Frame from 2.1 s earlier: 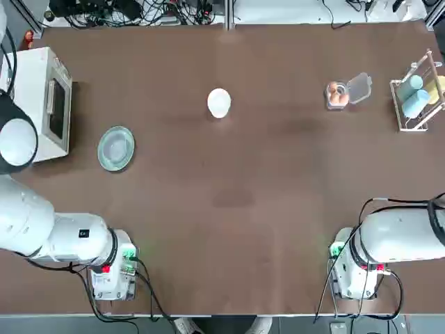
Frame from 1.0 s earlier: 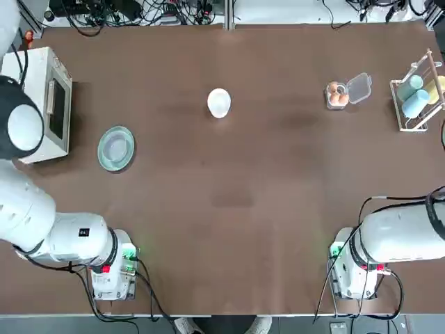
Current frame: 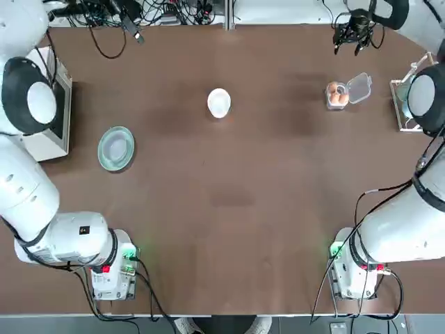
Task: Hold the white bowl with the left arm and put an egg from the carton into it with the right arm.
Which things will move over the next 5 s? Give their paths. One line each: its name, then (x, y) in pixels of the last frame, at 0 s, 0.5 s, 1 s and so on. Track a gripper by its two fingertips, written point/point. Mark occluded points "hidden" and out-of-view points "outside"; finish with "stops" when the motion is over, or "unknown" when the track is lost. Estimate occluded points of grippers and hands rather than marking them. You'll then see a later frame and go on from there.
left gripper: (142, 42)/(141, 29) (152, 54)/(154, 38) (168, 81)/(173, 65) (184, 97)/(189, 79) (190, 102)/(195, 84) (196, 106)/(201, 88) (202, 110)/(207, 92) (207, 114)/(211, 96) stops
right gripper: (336, 54)/(356, 55) (332, 60)/(350, 62) (326, 73)/(343, 75) (325, 82)/(343, 84) (327, 84)/(344, 86) (327, 85)/(343, 87) (327, 85)/(343, 87) (327, 86)/(342, 88) stops

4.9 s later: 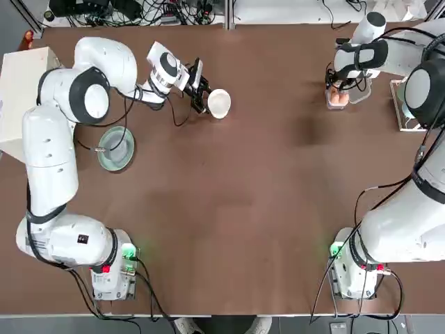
brown egg: (333, 87) (333, 87) (333, 87) (333, 86) (334, 86) (334, 77) (297, 74) (260, 77) (235, 88) (225, 95) (219, 104)
right gripper: (327, 89)/(340, 90) (327, 89)/(340, 90) (328, 89)/(339, 90) (329, 88)/(339, 90) (329, 87)/(339, 89) (329, 78)/(339, 79) (292, 72)/(301, 76) (255, 75)/(263, 81) (231, 85)/(238, 92) (221, 91)/(227, 98) (221, 89)/(229, 99)

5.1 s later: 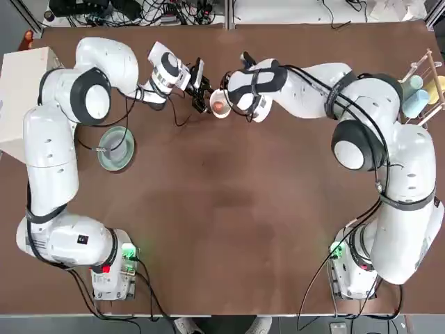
left gripper: (210, 113)/(214, 96) (209, 112)/(213, 95) (204, 104)/(207, 85) (186, 84)/(190, 63) (157, 63)/(161, 42) (139, 45)/(142, 26) (125, 29)/(127, 13) outside outside outside outside
right gripper: (220, 89)/(229, 99) (245, 72)/(257, 85) (277, 64)/(292, 73) (294, 67)/(310, 71) (323, 59)/(341, 58) (349, 36)/(371, 36) (358, 23)/(382, 24) (361, 22)/(385, 24) stops

